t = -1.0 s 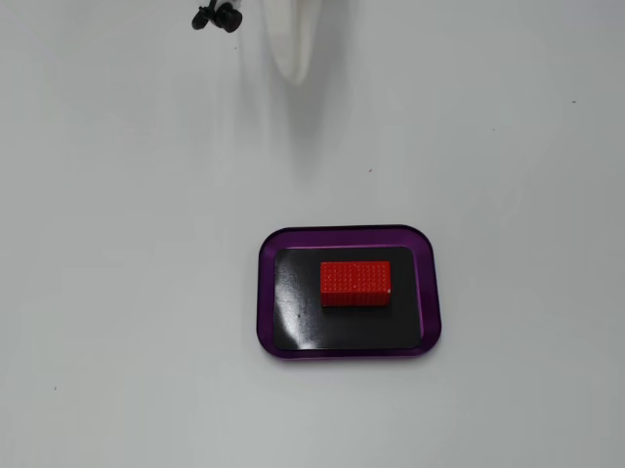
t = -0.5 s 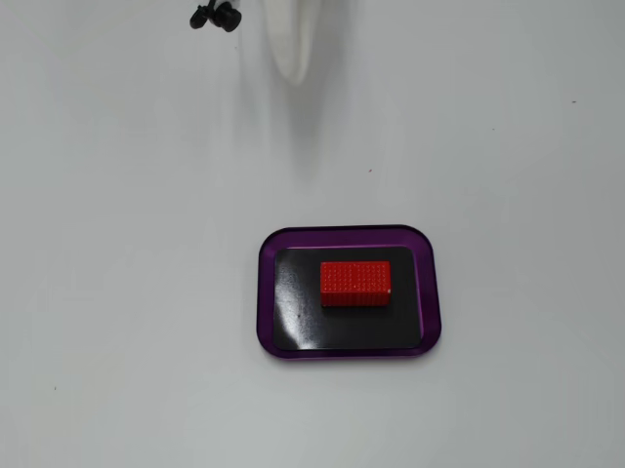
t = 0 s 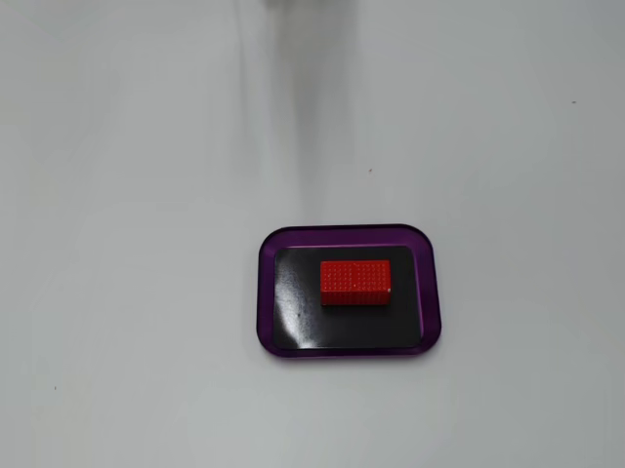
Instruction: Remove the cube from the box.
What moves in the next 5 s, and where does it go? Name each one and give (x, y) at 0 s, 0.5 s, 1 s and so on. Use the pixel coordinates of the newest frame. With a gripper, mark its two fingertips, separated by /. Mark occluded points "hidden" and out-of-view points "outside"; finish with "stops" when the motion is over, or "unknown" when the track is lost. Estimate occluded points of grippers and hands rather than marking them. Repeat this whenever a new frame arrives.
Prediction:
red rectangular block: (355, 284) (355, 284) (355, 284) (355, 284) (355, 284) (354, 281) (345, 265) (337, 217) (330, 148) (328, 156) (334, 183)
white robot gripper: outside (364, 204)/(359, 181) (396, 288)/(386, 241) (392, 312)/(382, 256) (378, 320)/(369, 260) (368, 323)/(362, 264) (358, 297)/(353, 253) (349, 243)/(345, 208) (343, 171)/(338, 140) (340, 172)/(334, 140) (343, 163)/(333, 122)

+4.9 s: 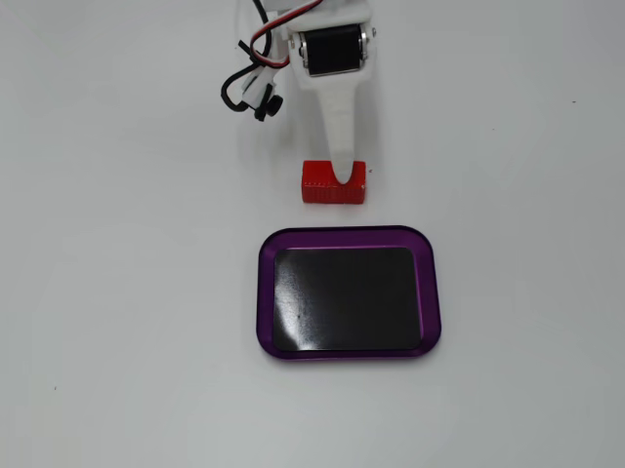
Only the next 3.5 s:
white robot gripper: (343, 183)/(334, 139) (346, 81)/(330, 52) (316, 83)/(293, 59) (287, 86)/(257, 67) (291, 89)/(277, 80) (292, 89)/(281, 83) (298, 88)/(290, 83) (303, 87)/(296, 83)

